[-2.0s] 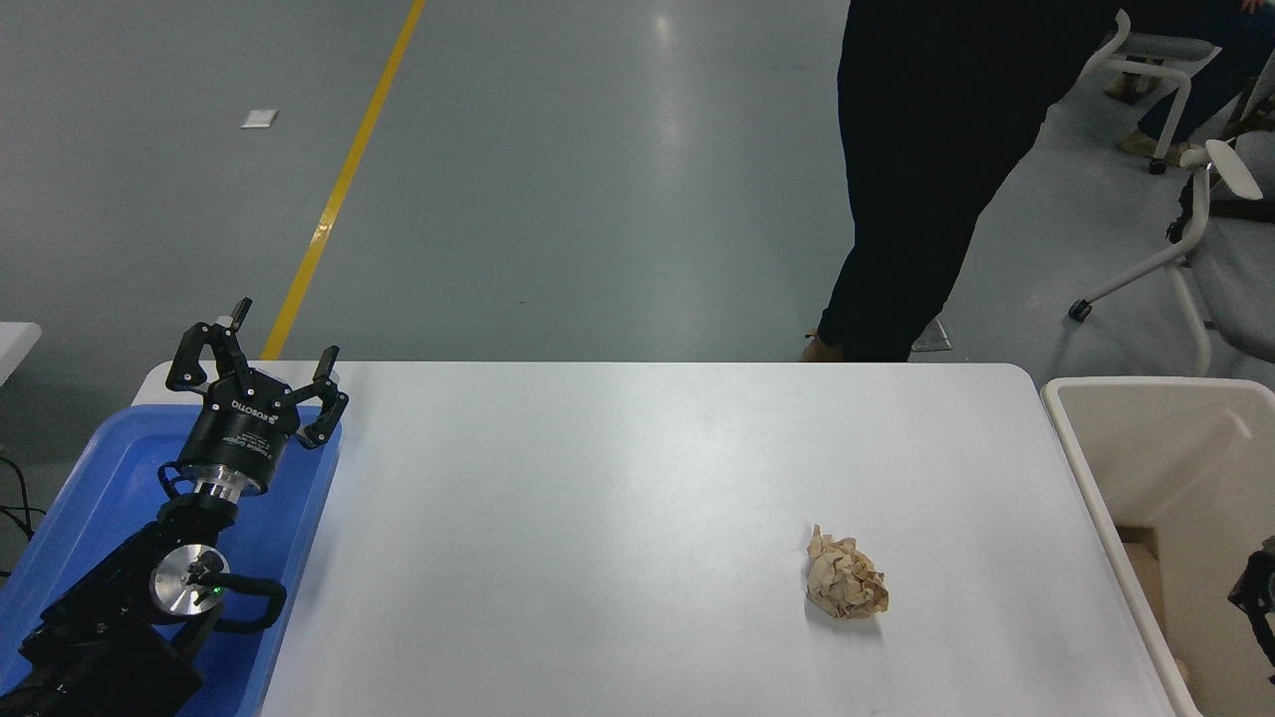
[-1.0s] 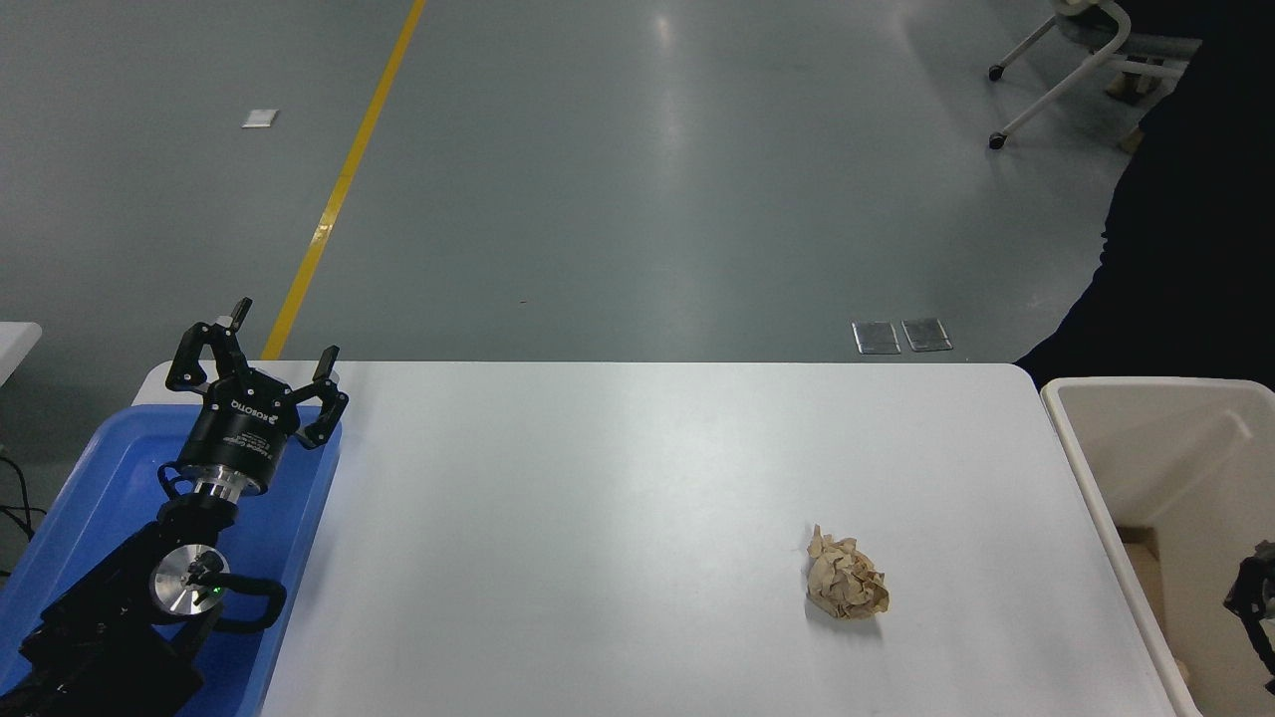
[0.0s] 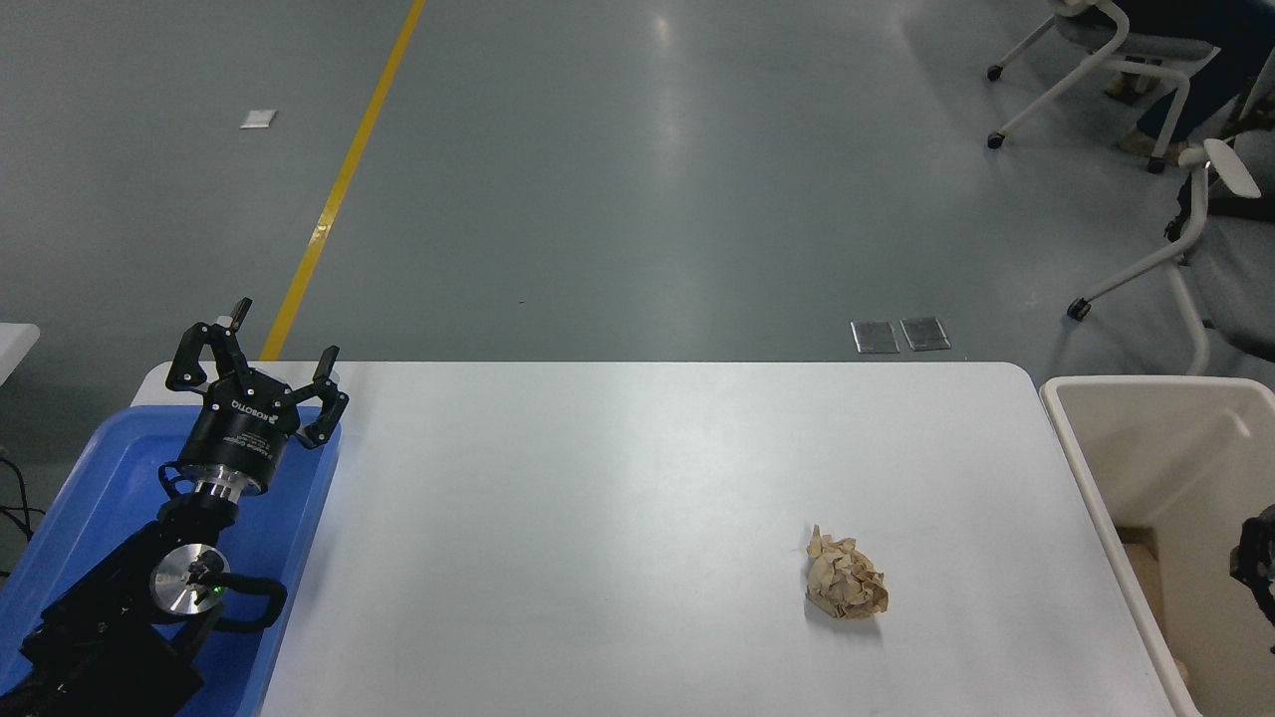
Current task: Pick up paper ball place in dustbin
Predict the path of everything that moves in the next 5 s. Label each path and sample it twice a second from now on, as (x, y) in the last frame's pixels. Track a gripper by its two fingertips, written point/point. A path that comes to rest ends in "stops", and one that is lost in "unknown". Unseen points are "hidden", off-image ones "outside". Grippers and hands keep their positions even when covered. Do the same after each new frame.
crumpled brown paper ball: (845, 578) (845, 578) (845, 578) (845, 578) (845, 578) (845, 578) (845, 578) (845, 578) (840, 557) (859, 423) (923, 260)
robot's right gripper: outside/(1247, 539) (1163, 303)/(1147, 380) (948, 290)/(993, 355) (892, 356)/(974, 395) (882, 360)/(977, 393) (867, 478)/(959, 496) (814, 539)/(895, 558) (824, 573)/(892, 594) (838, 574)/(838, 574) (861, 423)/(861, 423) (924, 250)/(924, 250)

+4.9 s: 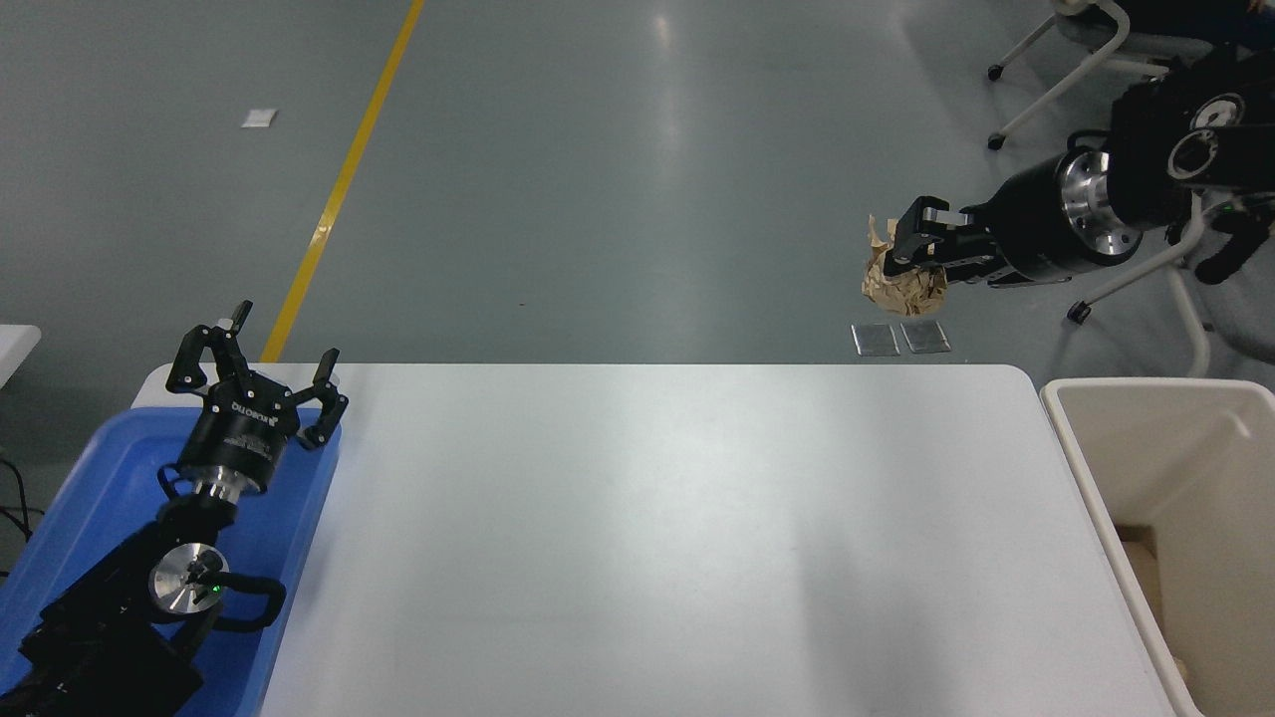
crumpled brown paper ball: (904, 275) (998, 202) (1052, 159) hidden (1271, 482) (1241, 517) hidden hidden hidden hidden hidden
robot's right gripper: (911, 272)/(911, 272) (973, 205)/(973, 205) (1211, 146)/(1211, 146) outside outside (1266, 478)/outside (1240, 446)/(1256, 525) (1155, 290)/(1142, 366) (1100, 202)/(1051, 271) (1097, 209)/(1034, 269) (1012, 184)/(999, 254)

